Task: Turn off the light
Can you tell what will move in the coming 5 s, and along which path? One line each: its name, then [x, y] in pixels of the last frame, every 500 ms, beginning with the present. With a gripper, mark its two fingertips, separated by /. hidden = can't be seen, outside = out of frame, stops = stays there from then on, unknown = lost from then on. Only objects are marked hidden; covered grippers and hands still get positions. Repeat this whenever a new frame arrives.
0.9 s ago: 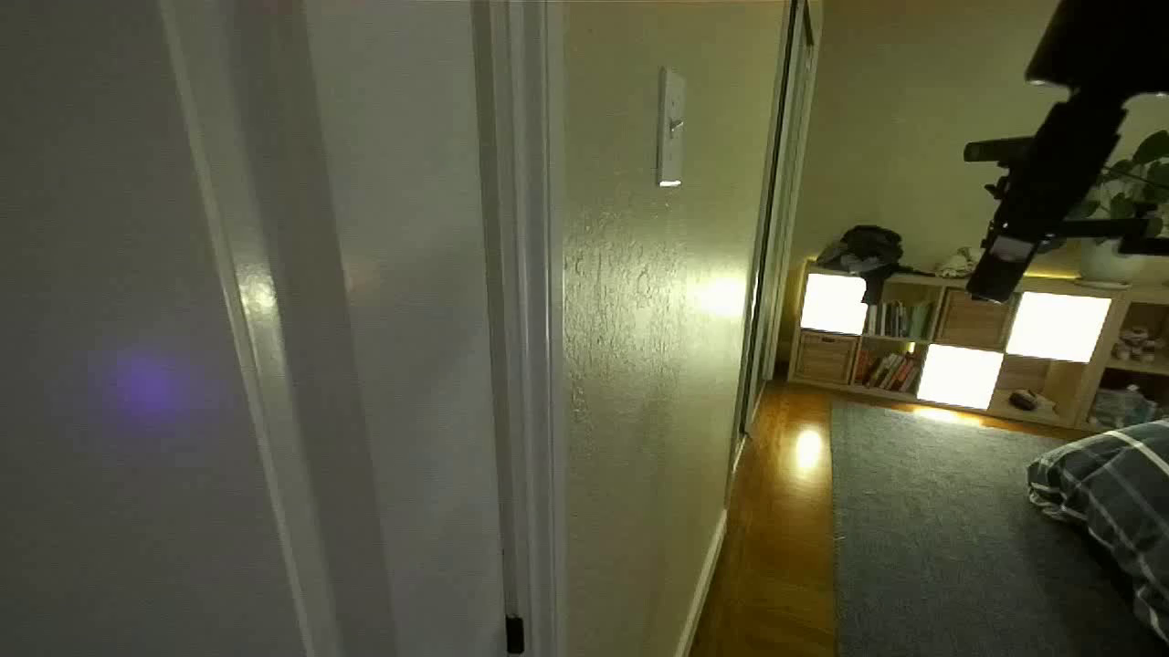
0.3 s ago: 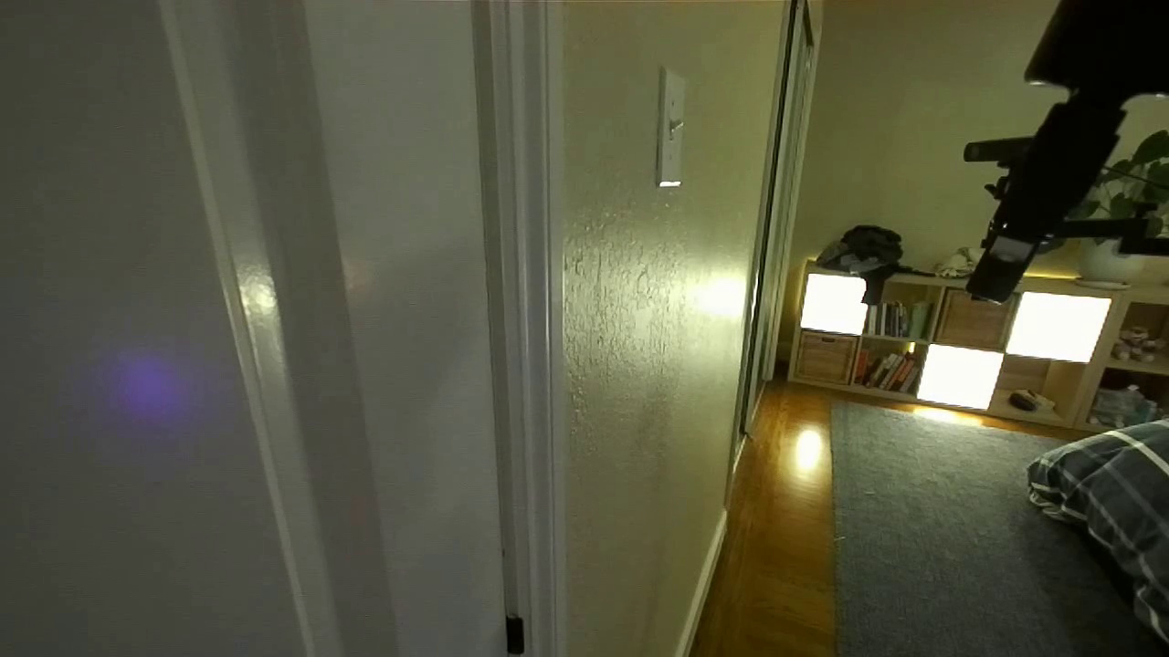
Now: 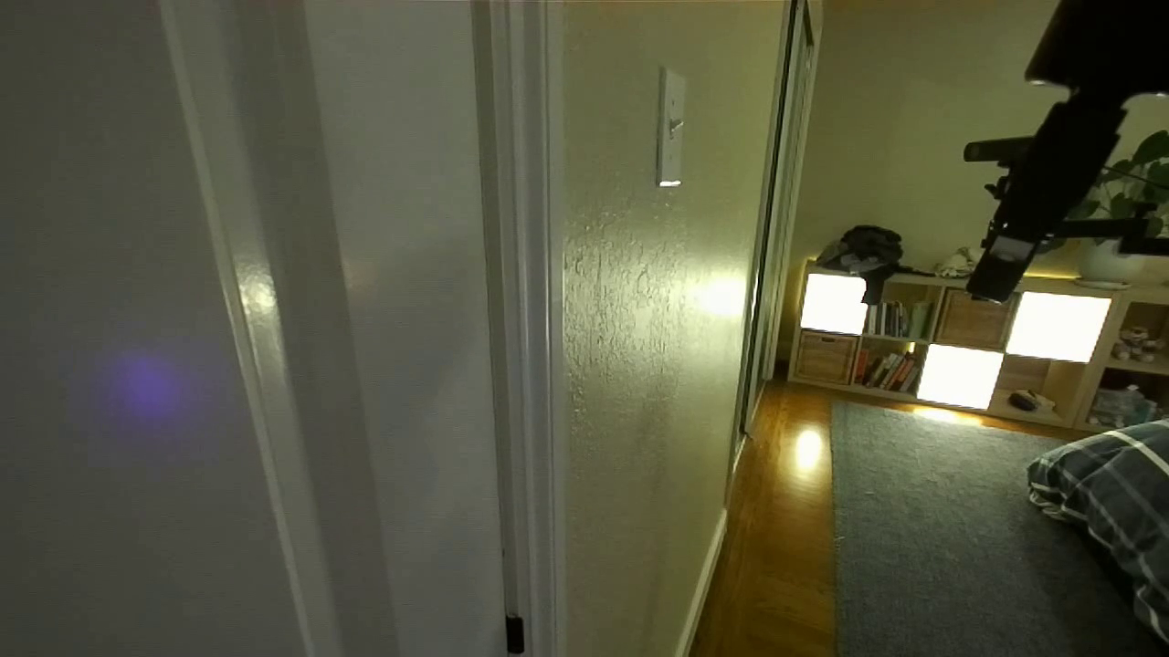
black robot gripper: [985, 296]/[988, 299] [938, 284]/[942, 287] [879, 268]/[882, 270] [802, 232]/[805, 234] [782, 225]/[787, 227] [758, 197]/[763, 201] [729, 144]/[734, 146] [707, 115]/[713, 119] [686, 118]/[691, 122] [678, 114]/[683, 118] [676, 129]/[682, 133]

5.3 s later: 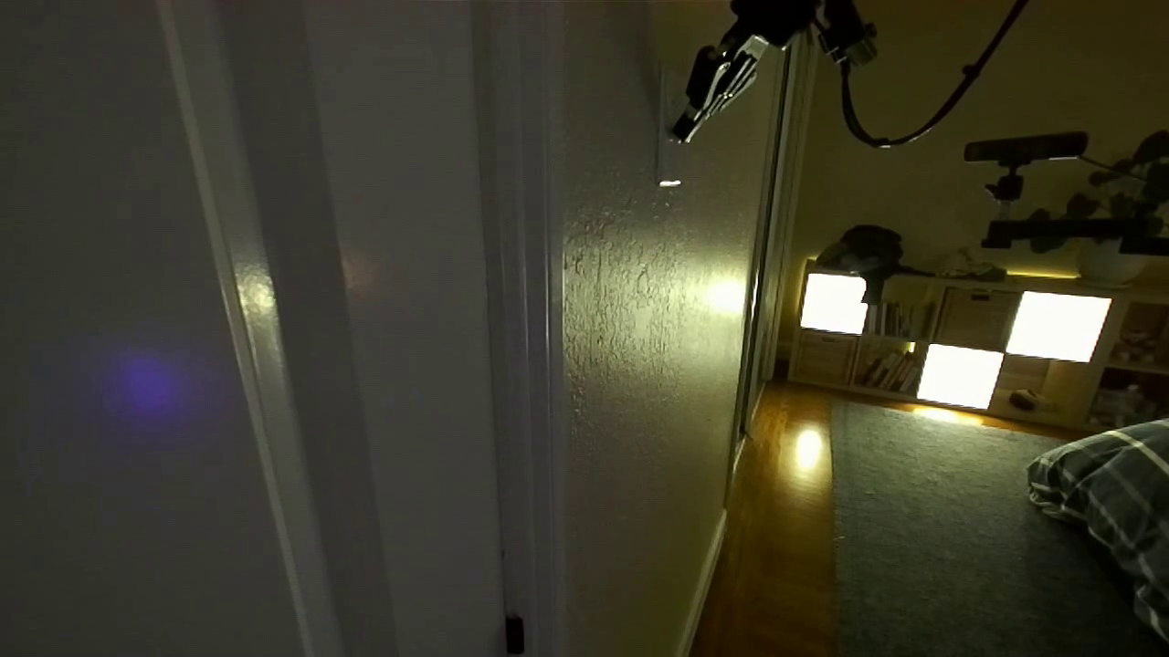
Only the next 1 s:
black robot gripper: [676, 137]/[681, 141] [708, 143]/[713, 145] [773, 188]/[778, 190]

